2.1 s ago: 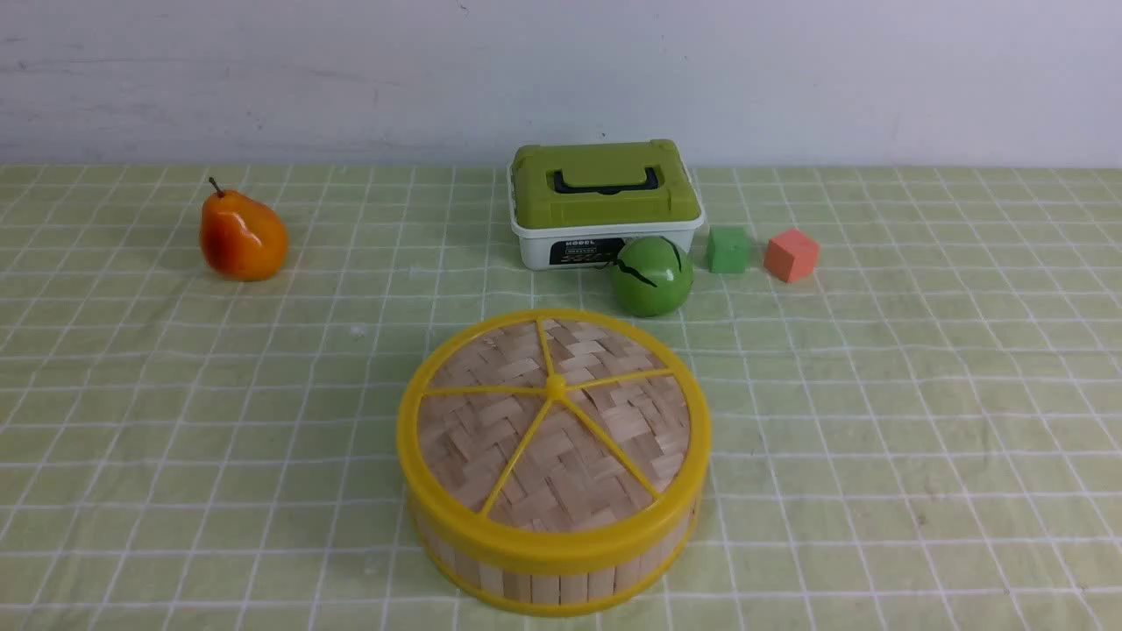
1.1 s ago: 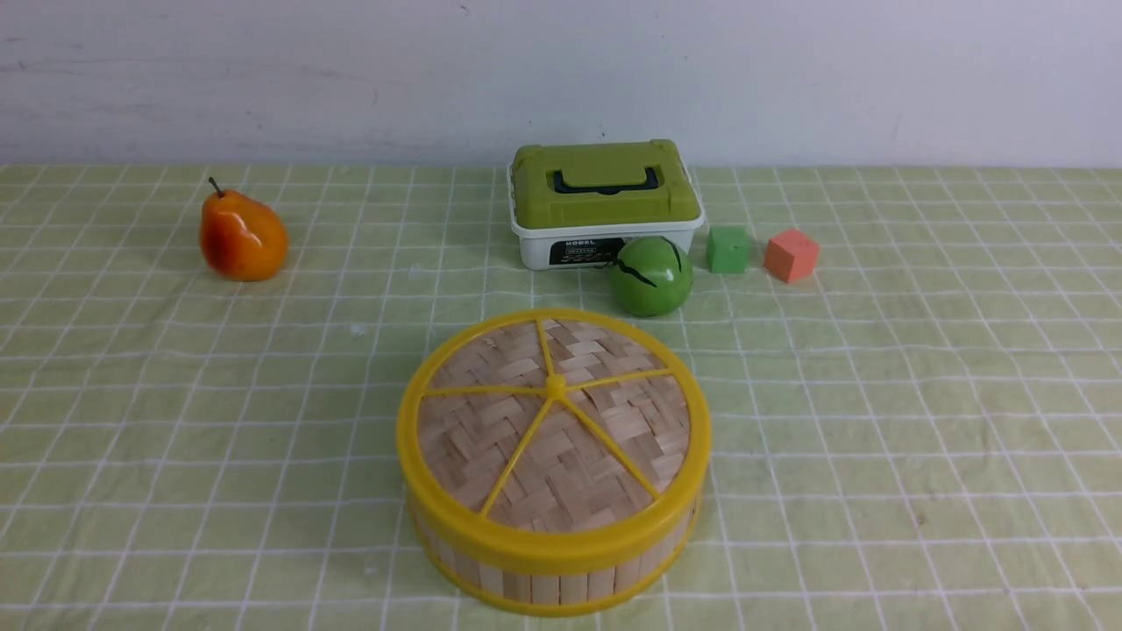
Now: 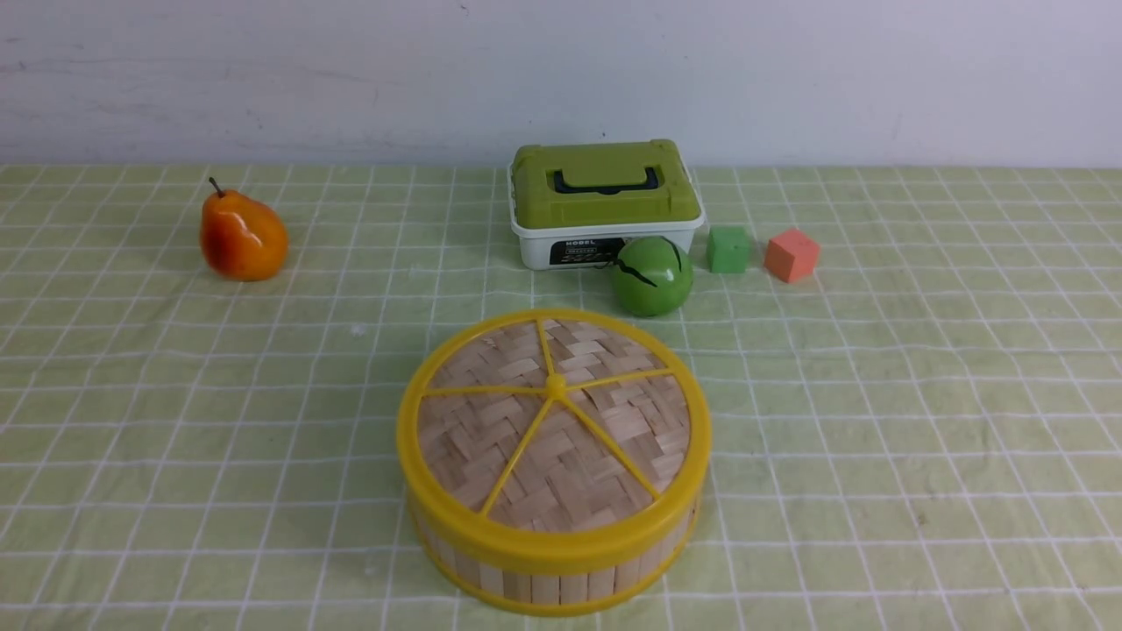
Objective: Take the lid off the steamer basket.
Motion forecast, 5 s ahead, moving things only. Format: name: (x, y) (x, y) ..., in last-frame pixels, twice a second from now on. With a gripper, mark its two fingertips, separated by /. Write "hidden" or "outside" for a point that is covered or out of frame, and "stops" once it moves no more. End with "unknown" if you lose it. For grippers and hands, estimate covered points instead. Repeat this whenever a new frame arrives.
woven bamboo steamer lid with yellow rim: (554, 435) (554, 435) (554, 435) (554, 435) (554, 435) (554, 435) (554, 435) (554, 435) (612, 367) (775, 293) (873, 429)
robot's right gripper: outside outside outside (954, 312)/(956, 309) (618, 355)/(632, 340) (527, 404)/(570, 369) (541, 396)/(561, 381) (532, 396)/(562, 376) (550, 348)/(562, 341) (948, 240)/(964, 233) (914, 428)/(932, 425)

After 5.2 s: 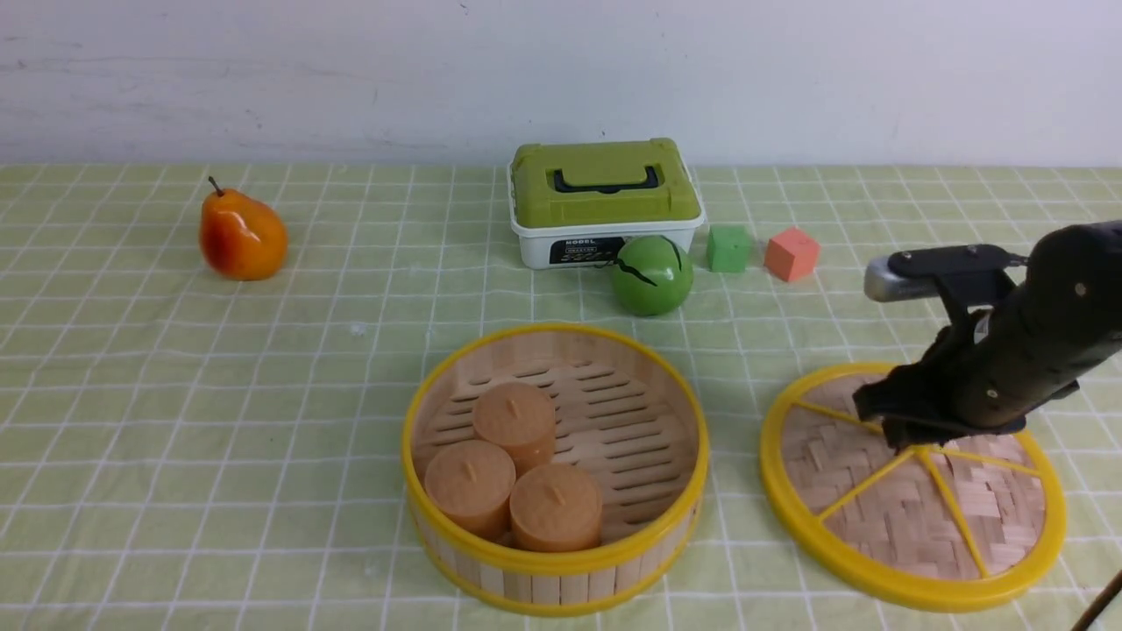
robot's right gripper: (893, 432)/(933, 427) (1049, 229)/(1083, 222) outside outside outside outside outside stops

